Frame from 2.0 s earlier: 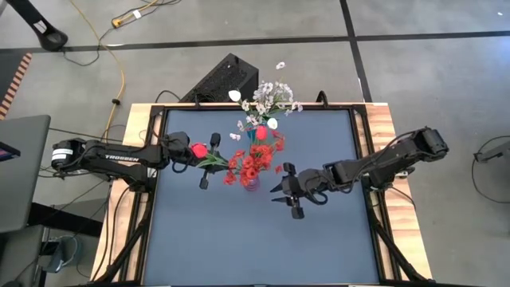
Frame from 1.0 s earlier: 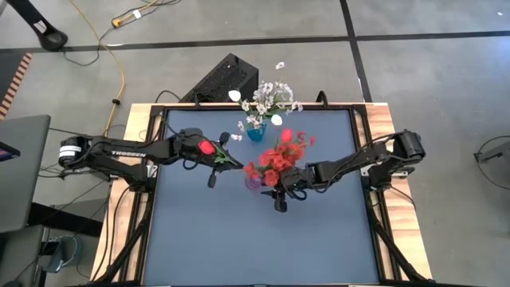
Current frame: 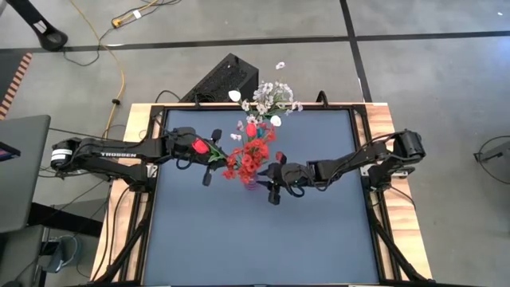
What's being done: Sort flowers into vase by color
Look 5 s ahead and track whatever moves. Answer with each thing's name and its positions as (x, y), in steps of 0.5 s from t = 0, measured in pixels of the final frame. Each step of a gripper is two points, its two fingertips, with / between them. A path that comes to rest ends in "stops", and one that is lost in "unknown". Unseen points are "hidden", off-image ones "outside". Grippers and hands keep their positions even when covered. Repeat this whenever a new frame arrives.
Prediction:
red tulip with green leaves: (211, 153) (213, 155) (216, 156) (224, 159) (224, 160) (221, 161) (216, 163) stops
red tulip with green leaves: (251, 140) (247, 141) (242, 142) (238, 143) stops
robot's left gripper: (237, 163)/(237, 163) (237, 165)/(237, 165) (239, 166)/(239, 166) (244, 172)/(244, 172) (243, 169)/(242, 173) (237, 164)/(235, 173) (228, 178)/(224, 187) (226, 187)/(221, 195) (218, 184)/(212, 193) (213, 179)/(208, 188) (216, 166)/(215, 175)

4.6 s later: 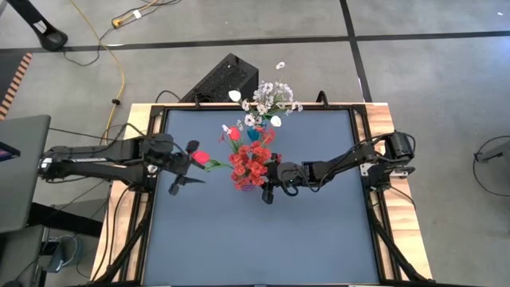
red tulip with green leaves: (213, 163) (213, 163) (213, 163) (212, 163) (214, 164) (218, 165) (221, 165) (228, 167) stops
robot's left gripper: (210, 174)/(206, 183) (218, 161)/(217, 171) (230, 163)/(229, 173) (233, 165)/(232, 175) (233, 170)/(233, 170) (236, 172)/(236, 172) (237, 171)/(237, 171) (243, 175)/(243, 175) (237, 168)/(236, 177) (216, 162)/(214, 174) (211, 160)/(212, 171)
robot's right gripper: (251, 182)/(253, 175) (251, 182)/(252, 175) (250, 181)/(252, 174) (251, 183)/(253, 176) (251, 183)/(253, 176) (250, 182)/(252, 175) (250, 182)/(252, 175) (251, 182)/(252, 175) (253, 182)/(255, 175) (273, 183)/(274, 175) (291, 178)/(292, 173)

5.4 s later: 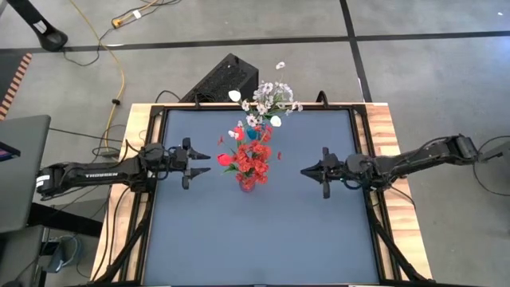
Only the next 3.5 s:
robot's left gripper: (210, 159)/(211, 169) (207, 148)/(209, 156) (197, 145)/(200, 154) stops
robot's right gripper: (300, 172)/(301, 171) (307, 166)/(307, 166) (318, 163)/(318, 162) (318, 171)/(318, 170) stops

